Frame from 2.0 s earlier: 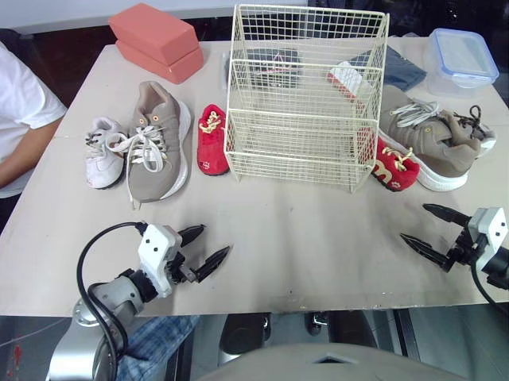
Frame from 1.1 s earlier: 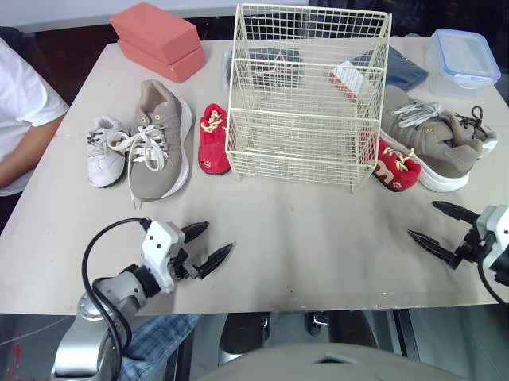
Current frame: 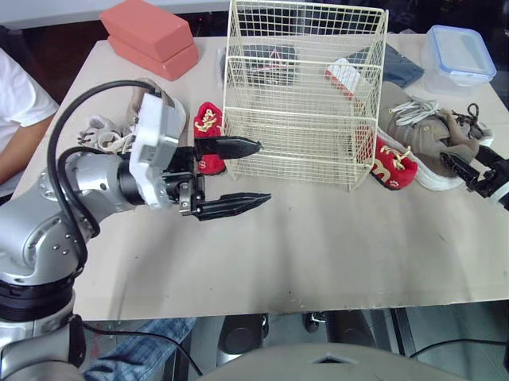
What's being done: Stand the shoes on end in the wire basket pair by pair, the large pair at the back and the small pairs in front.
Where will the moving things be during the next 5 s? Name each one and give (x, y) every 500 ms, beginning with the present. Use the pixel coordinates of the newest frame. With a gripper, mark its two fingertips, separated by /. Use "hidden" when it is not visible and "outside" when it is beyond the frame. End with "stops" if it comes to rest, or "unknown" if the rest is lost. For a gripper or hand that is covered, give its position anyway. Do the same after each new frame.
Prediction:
large grey-brown sneaker: (424, 139) (424, 139) (481, 44) (385, 78) (313, 137) (288, 173) (284, 183) (279, 193) (297, 147) (320, 87) (328, 85)
left gripper: (262, 146)/(271, 195) (267, 119)/(280, 172) (262, 109)/(274, 161) (218, 75)/(228, 138) (233, 95)/(230, 161) (258, 125)/(251, 180) (263, 138)/(262, 177) (268, 151)/(273, 174) (272, 118)/(280, 135) (277, 73)/(286, 87) (290, 73)/(300, 85)
right gripper: (476, 148)/(440, 155) (469, 148)/(451, 149) outside (425, 113)/(420, 109) (395, 146)/(387, 145) (371, 159)/(361, 171) (364, 144)/(355, 175) (356, 129)/(348, 178) (375, 103)/(357, 158) (401, 75)/(371, 132) (387, 51)/(362, 71)

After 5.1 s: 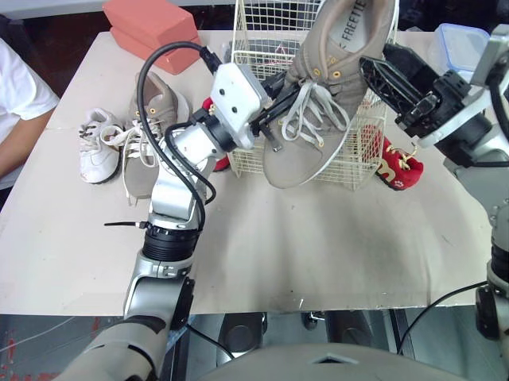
large grey-brown sneaker: (330, 84) (337, 68) (343, 51) (349, 36) (352, 28) (356, 21) (358, 24) (352, 36) (351, 44) (348, 51) (344, 55)
left gripper: (293, 73)/(302, 84) (274, 78)/(289, 99) (255, 83)/(275, 114) (239, 87)/(262, 126) (232, 87)/(255, 126) (226, 86)/(248, 126) (221, 80)/(245, 121) (207, 57)/(236, 99) (204, 57)/(234, 99) (188, 60)/(220, 97) (161, 59)/(196, 90)
right gripper: (384, 47)/(360, 59) outside outside outside outside outside outside (425, 0)/(414, 0) (409, 15)/(397, 19) (404, 28)/(380, 47) (412, 31)/(370, 71)

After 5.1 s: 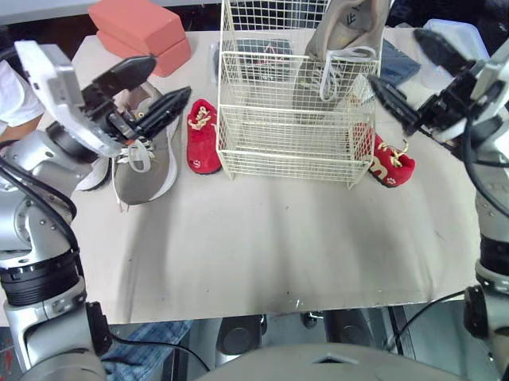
large grey-brown sneaker: (157, 142) (157, 142) (157, 142) (149, 137) (131, 116) (113, 94) (133, 61) (211, 10) (266, 5) (278, 20) (286, 36)
left gripper: (156, 59)/(191, 88) (81, 102)/(115, 110) (89, 113)/(115, 115) (121, 133)/(142, 130) (103, 113)/(120, 110) (84, 94)/(99, 89) (73, 83)/(86, 77) outside outside outside (258, 0)/(268, 0)
right gripper: (414, 32)/(368, 76) (337, 130)/(317, 180) (337, 136)/(315, 187) (337, 133)/(313, 183) (336, 132)/(312, 182) (335, 130)/(311, 180) (342, 120)/(314, 170) (359, 99)/(324, 148) (375, 95)/(335, 141) (376, 94)/(336, 139) (388, 91)/(344, 132)

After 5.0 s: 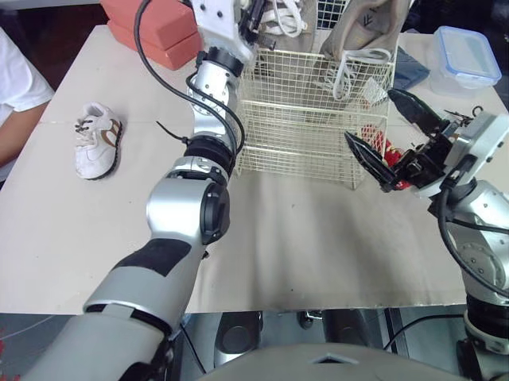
large grey-brown sneaker: (286, 36) (289, 44) (276, 50) (270, 52) stops
small red shoe: (387, 160) (387, 160) (387, 160) (387, 160) (387, 160) (384, 160) (372, 160) (360, 161) (338, 171) (310, 188) (290, 196)
left gripper: (258, 0)/(268, 0) (269, 2)/(281, 0) (247, 16)/(279, 30) (247, 49)/(279, 78) (263, 96)/(281, 138) (272, 142)/(280, 188) (268, 136)/(273, 183) (264, 130)/(267, 177) (269, 141)/(269, 184) (279, 165)/(275, 198) (288, 178)/(283, 203)
right gripper: (388, 91)/(344, 132) (396, 84)/(351, 124) (396, 86)/(351, 125) (415, 114)/(373, 144) (438, 154)/(399, 172) (422, 169)/(390, 182) (418, 172)/(397, 177) (415, 174)/(404, 172) (392, 178)/(386, 176) (357, 184)/(351, 186) (333, 183)/(325, 194)

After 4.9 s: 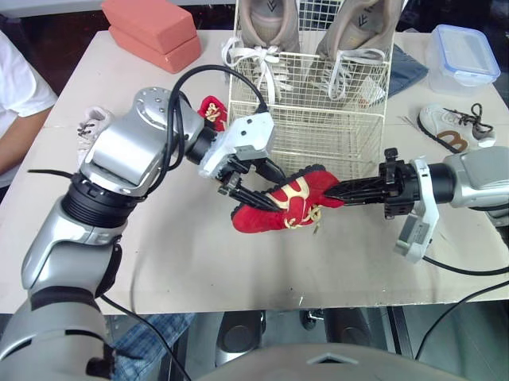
small red shoe: (287, 202) (301, 171) (313, 148) (320, 140) (336, 111) (377, 40) (364, 82) (354, 105) stops
left gripper: (288, 183)/(281, 210) (291, 158)/(292, 176) (297, 139)/(303, 152) (303, 133)/(310, 146) (292, 120)/(302, 140) (265, 90)/(285, 126) (260, 88)/(282, 126) (250, 90)/(272, 128) (207, 91)/(231, 117) (181, 103)/(205, 113) (185, 120)/(201, 120)
right gripper: (329, 189)/(323, 194) (349, 162)/(336, 198) (360, 137)/(340, 179) (355, 128)/(336, 144) (369, 101)/(358, 107) (422, 25)/(410, 29) (388, 72)/(378, 79) (399, 97)/(371, 114) (394, 111)/(358, 146) (370, 126)/(340, 170) (364, 132)/(334, 177)

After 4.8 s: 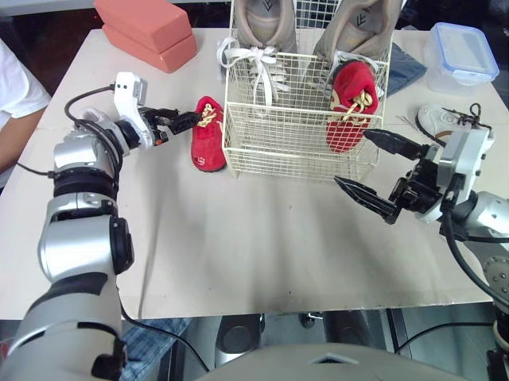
small red shoe: (213, 140) (207, 133) (184, 113) (216, 87) (248, 60) (284, 48) (287, 62) (271, 85) (289, 98) stops
left gripper: (179, 113)/(202, 116) (193, 129)/(200, 126) (168, 110)/(175, 107) (194, 78)/(203, 80) (219, 45)/(231, 53) (256, 38)/(267, 55) (263, 59)/(272, 75) (251, 85)/(257, 102) (239, 99)/(275, 129) (258, 80)/(285, 120) (258, 107)/(274, 147)
right gripper: (363, 133)/(334, 178) (365, 131)/(334, 175) (361, 129)/(331, 175) (369, 123)/(336, 166) (377, 117)/(341, 158) (383, 110)/(344, 148) (383, 108)/(344, 147) (386, 111)/(346, 149) (387, 110)/(348, 148) (478, 119)/(434, 137) (498, 139)/(463, 146)

